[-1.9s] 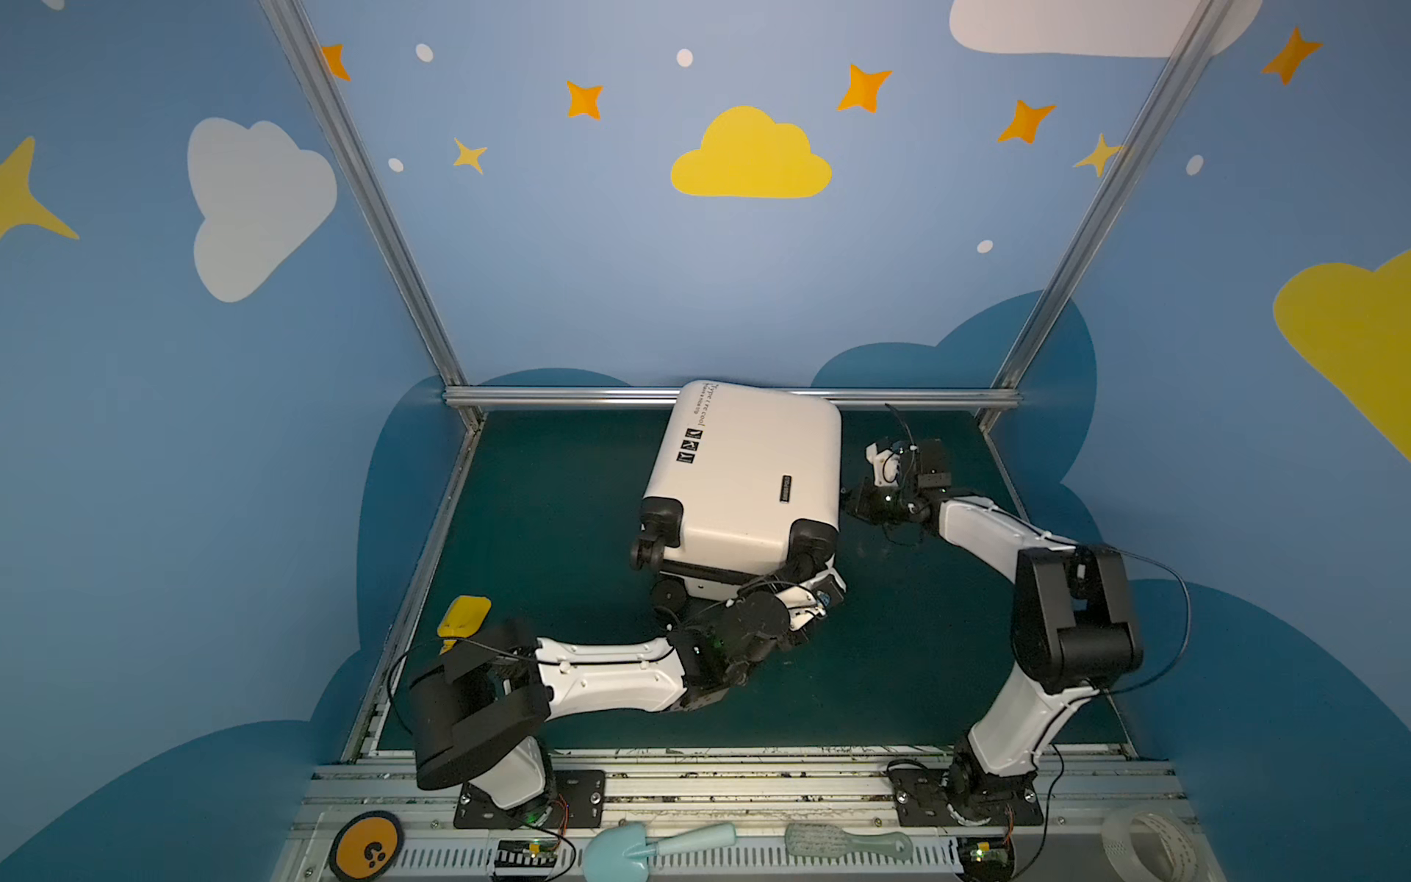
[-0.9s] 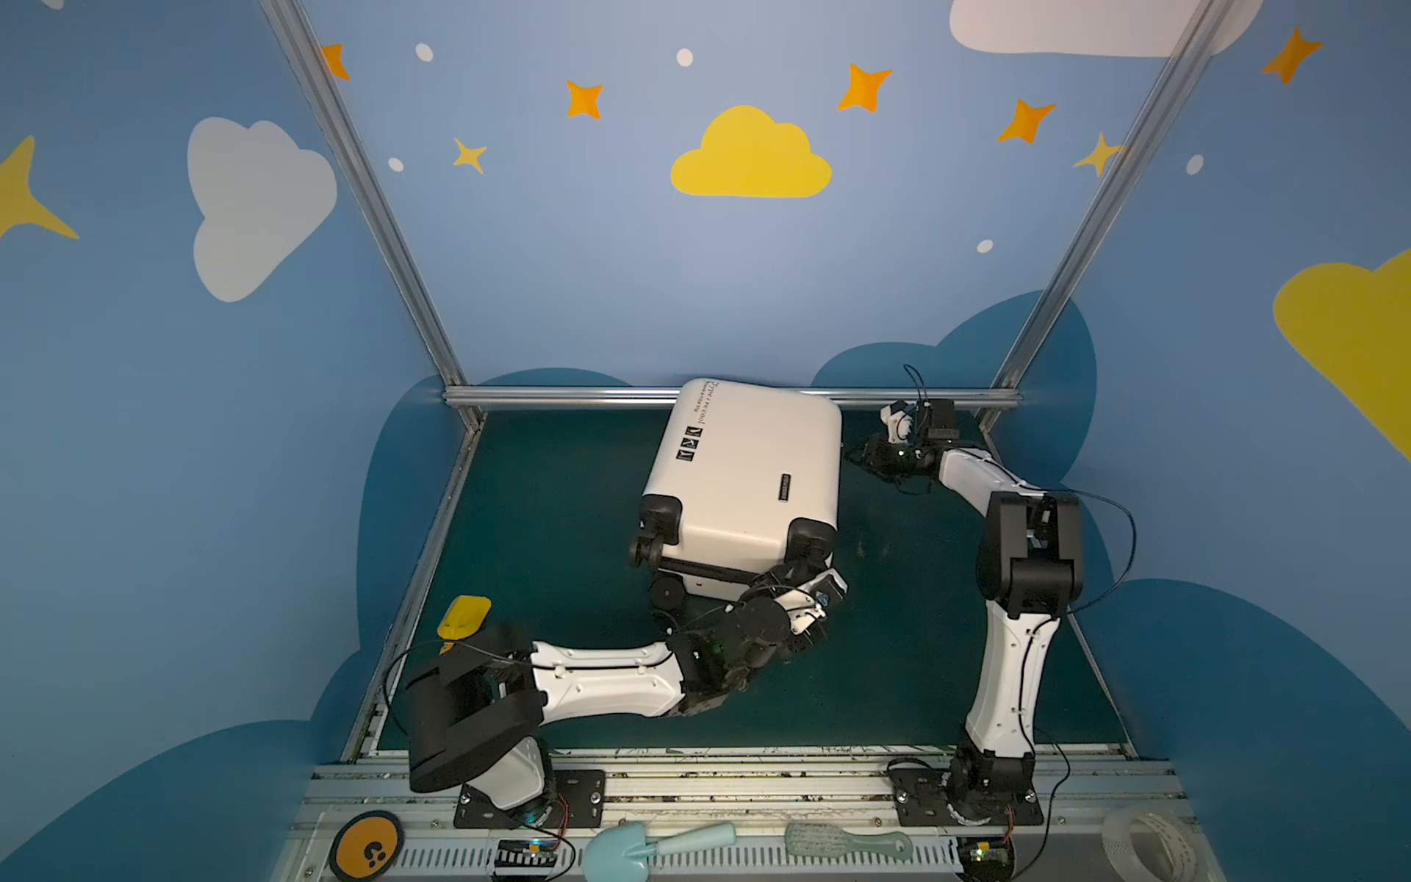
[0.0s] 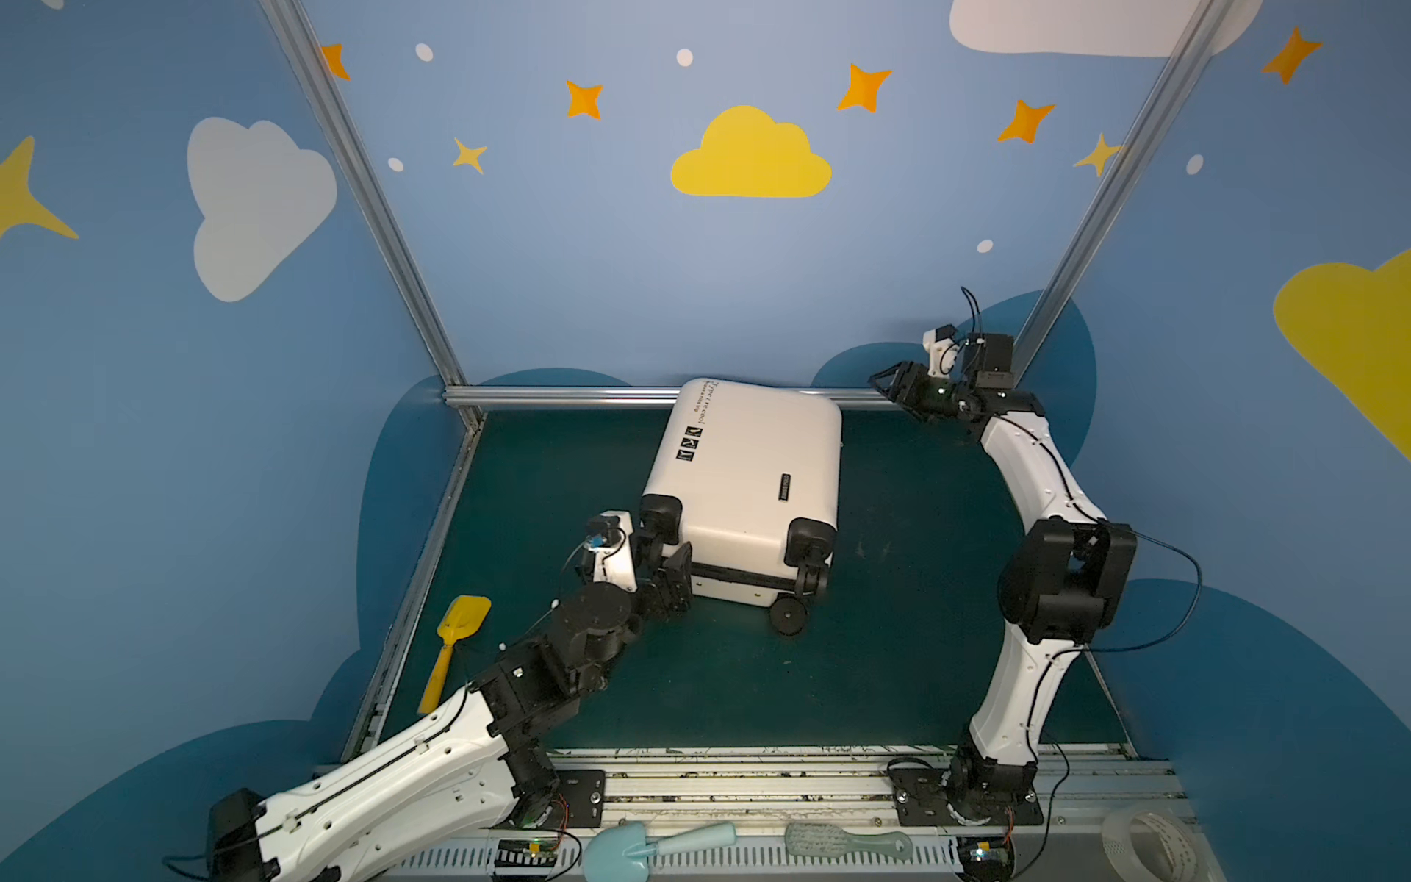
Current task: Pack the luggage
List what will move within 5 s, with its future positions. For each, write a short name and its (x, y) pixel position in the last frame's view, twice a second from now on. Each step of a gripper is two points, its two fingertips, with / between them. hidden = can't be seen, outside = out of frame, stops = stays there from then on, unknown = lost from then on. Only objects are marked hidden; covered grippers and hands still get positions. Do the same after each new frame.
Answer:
left gripper: (688, 547)/(681, 589) (644, 467)/(648, 502) (628, 411)/(638, 439) (661, 395)/(666, 417) (697, 389)/(696, 407) (720, 388)/(715, 404) (691, 413)/(685, 428) (664, 475)/(657, 493) (661, 496)/(654, 513) (670, 475)/(665, 491) (679, 438)/(674, 453)
right gripper: (869, 379)/(873, 386) (870, 437)/(873, 445) (861, 493)/(863, 502) (836, 536)/(838, 545) (817, 560)/(821, 568) (815, 563)/(820, 569) (880, 477)/(883, 484) (882, 434)/(884, 441) (858, 426)/(860, 432) (844, 441)/(846, 447) (851, 472)/(854, 479)

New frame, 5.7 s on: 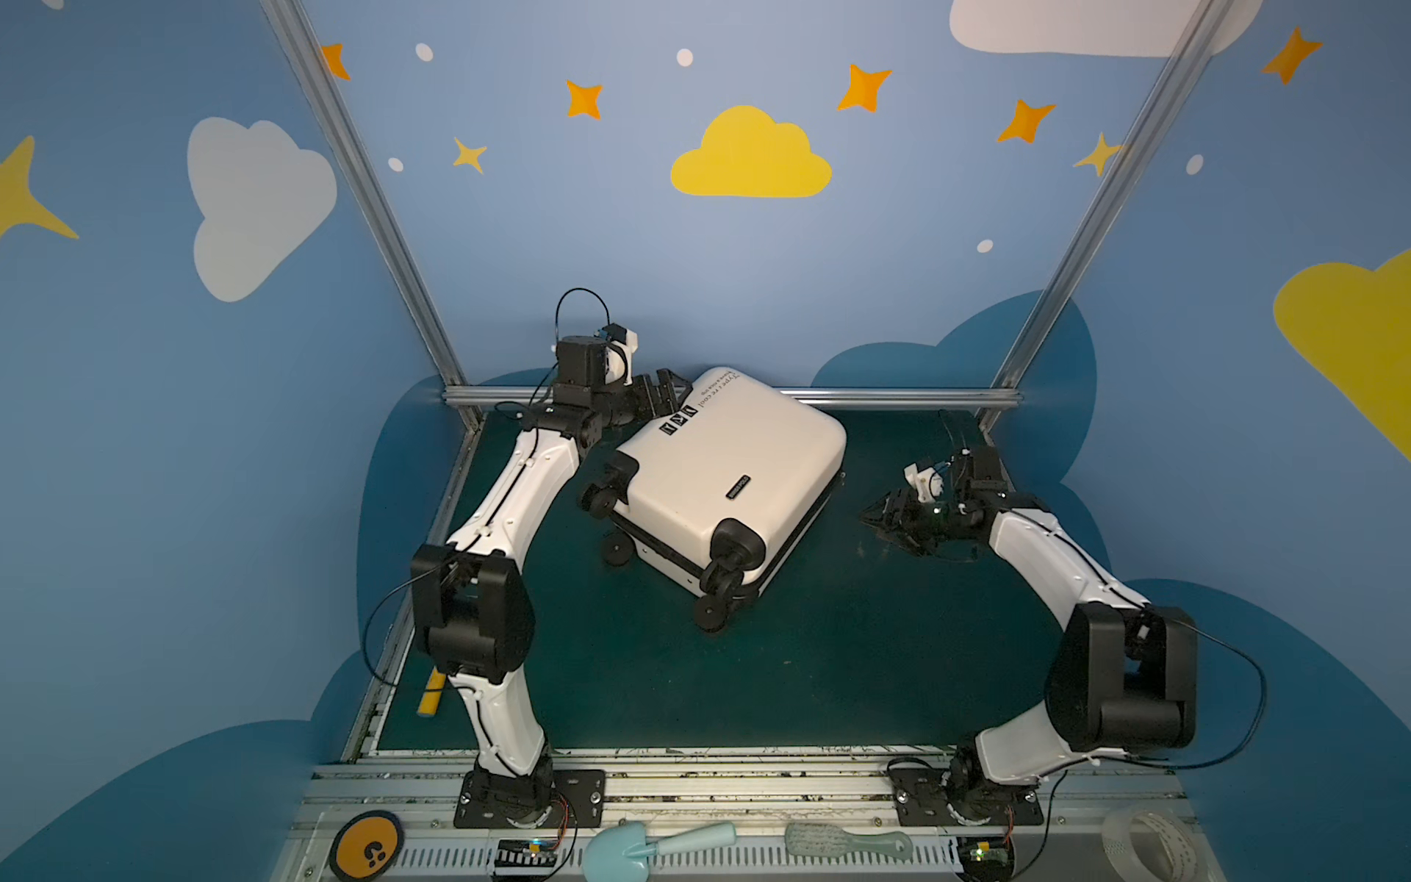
white wheeled suitcase: (725, 492) (725, 492) (725, 492) (725, 492) (725, 492) (725, 492) (725, 492) (725, 492) (725, 492) (752, 506) (780, 527)
left gripper: (692, 386)/(686, 399) (724, 385)/(717, 397) (755, 384)/(749, 394) (774, 383)/(767, 392) (741, 382)/(736, 390) (739, 383)/(734, 390) (777, 393)/(773, 400) (778, 402)/(773, 408) (732, 397)/(728, 403) (753, 408)/(748, 415) (800, 423)/(796, 430)
right gripper: (862, 516)/(864, 523) (867, 525)/(869, 532) (871, 535)/(874, 541) (875, 543)/(877, 550) (874, 545)/(876, 552) (874, 546)/(876, 553) (874, 546)/(877, 553) (873, 549)/(875, 556) (873, 549)/(875, 556) (873, 550)/(875, 557) (880, 571)/(882, 578)

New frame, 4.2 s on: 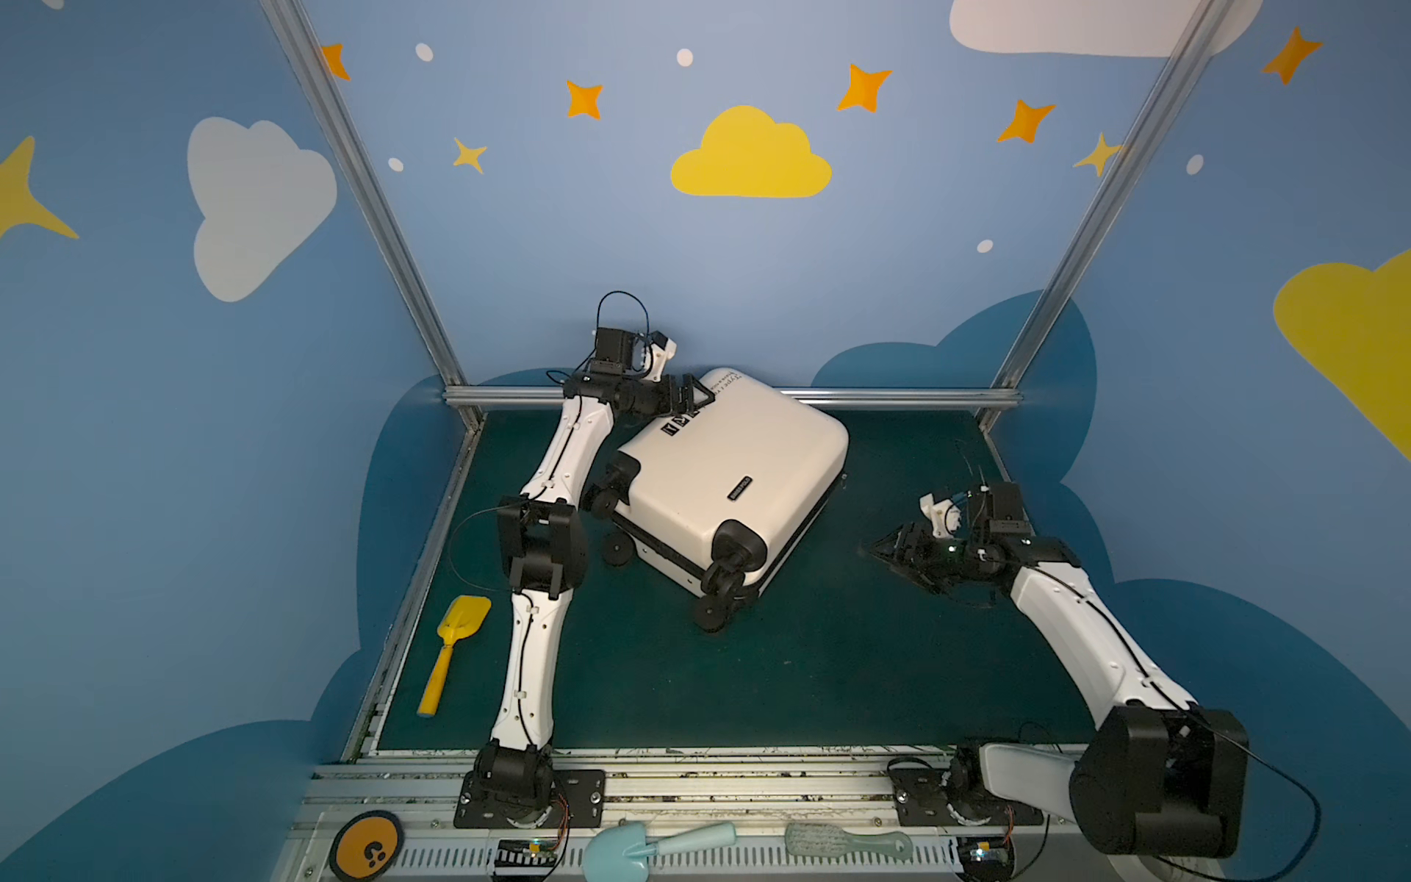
white wheeled suitcase: (725, 492) (769, 516) (780, 527) (780, 527) (773, 515) (747, 484) (734, 470) stops
left gripper: (714, 395)/(710, 401) (778, 417)/(774, 423) (789, 419)/(784, 426) (721, 420)/(717, 429) (677, 448)/(673, 456) (644, 470)/(644, 484) (637, 494)/(635, 506) (663, 509)/(658, 518) (664, 473)/(659, 483) (659, 426)/(654, 436) (672, 403)/(668, 412)
right gripper: (873, 549)/(875, 556) (873, 551)/(875, 558) (872, 577)/(875, 584) (840, 620)/(844, 629) (788, 639)/(792, 648) (698, 590)/(703, 599) (720, 521)/(723, 530) (821, 461)/(825, 470) (861, 419)/(868, 435) (859, 422)/(869, 447) (858, 430)/(869, 457)

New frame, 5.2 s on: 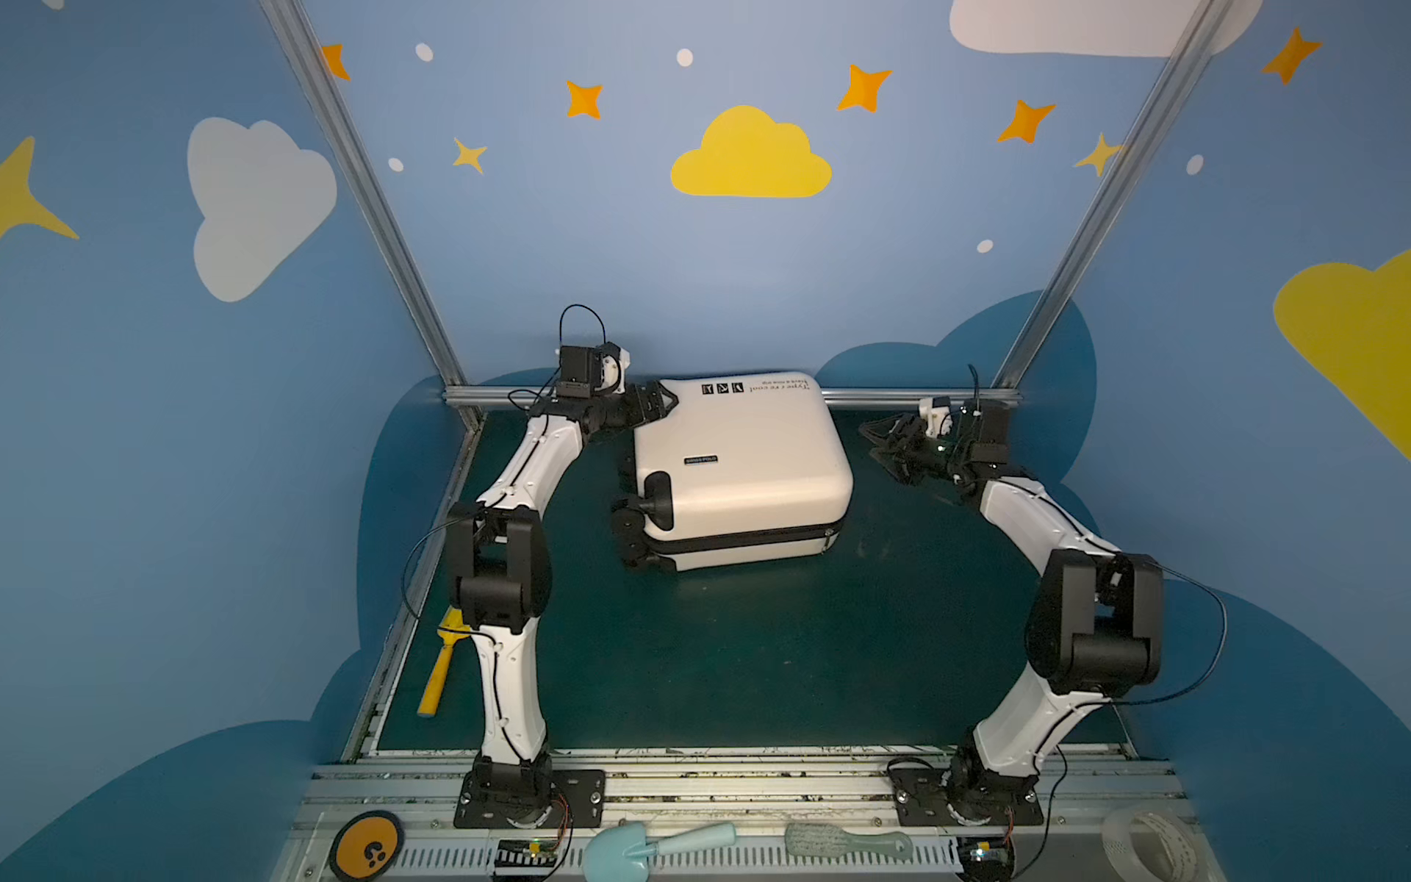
white wheeled suitcase: (734, 470) (776, 479) (811, 488) (810, 492) (772, 493) (747, 494) (741, 494) (741, 494) (746, 490) (756, 486) (760, 480)
left gripper: (679, 397)/(675, 406) (731, 401)/(726, 409) (765, 404)/(761, 412) (735, 420)/(731, 429) (708, 501)/(703, 510) (677, 516)/(672, 525) (668, 500)/(663, 508) (677, 494)/(672, 503) (683, 471)/(678, 480) (692, 442)/(688, 451) (710, 417)/(706, 426)
right gripper: (858, 428)/(869, 454) (891, 447)/(903, 474) (918, 466)/(932, 491) (908, 482)/(924, 504) (841, 511)/(861, 533) (839, 487)/(858, 509) (869, 427)/(881, 452) (846, 418)/(857, 442) (857, 446)/(864, 467) (857, 473)/(865, 493) (857, 496)/(866, 511)

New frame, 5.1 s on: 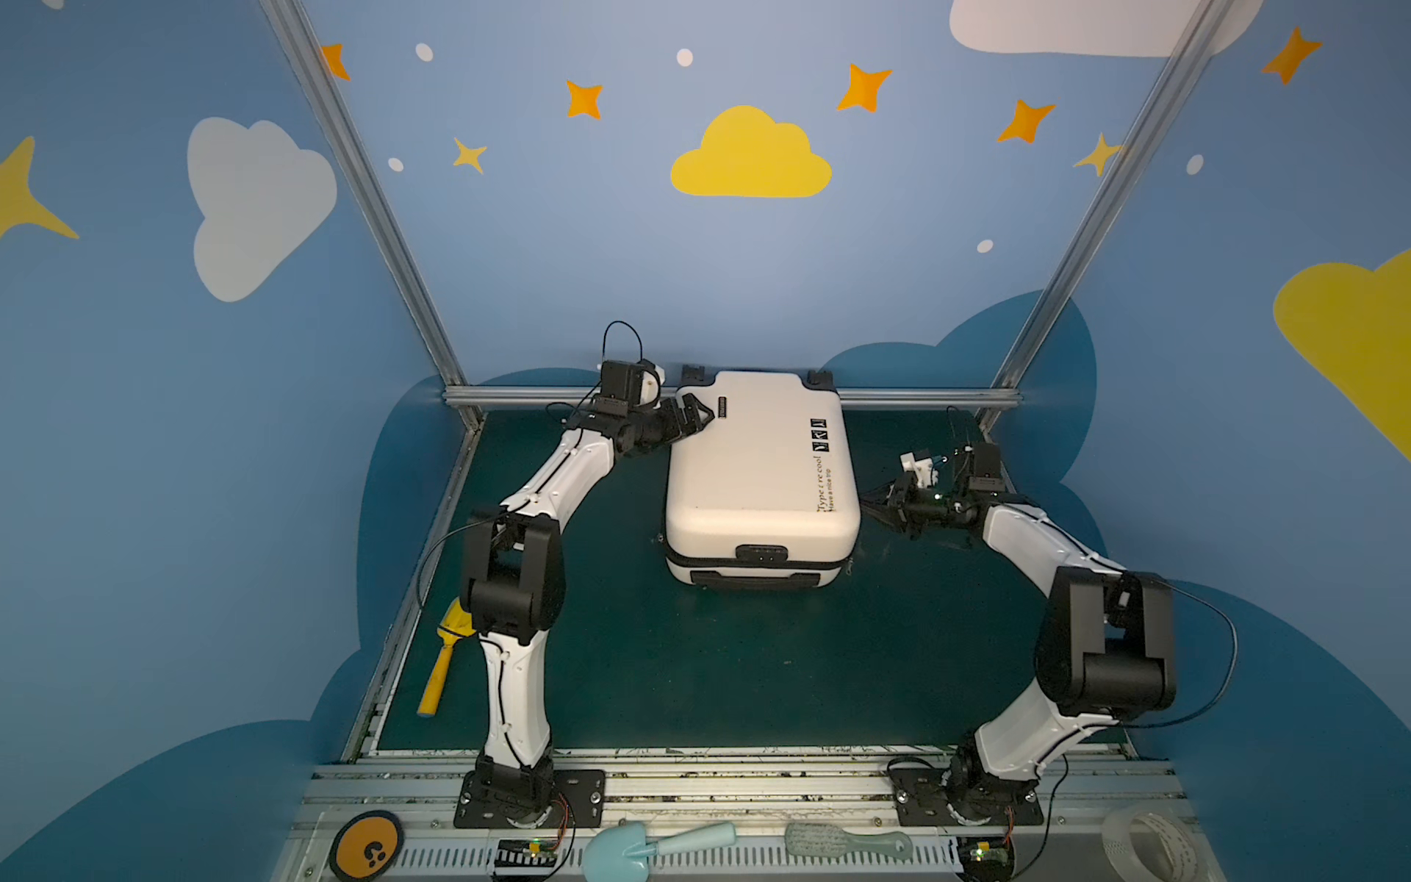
left gripper: (714, 412)/(710, 421) (704, 414)/(699, 422) (675, 454)/(671, 463) (660, 488)/(658, 496) (664, 489)/(662, 498) (665, 490)/(663, 498) (661, 490)/(659, 498) (672, 525)/(670, 534) (681, 536)/(679, 542) (681, 516)/(677, 525) (677, 509)/(672, 518)
right gripper: (858, 501)/(866, 514) (878, 511)/(887, 529) (868, 557)/(874, 566) (847, 573)/(851, 582) (837, 572)/(842, 580) (840, 564)/(843, 574) (851, 542)/(855, 564) (847, 534)/(853, 551) (827, 540)/(833, 553) (814, 527)/(822, 542) (836, 547)/(840, 558)

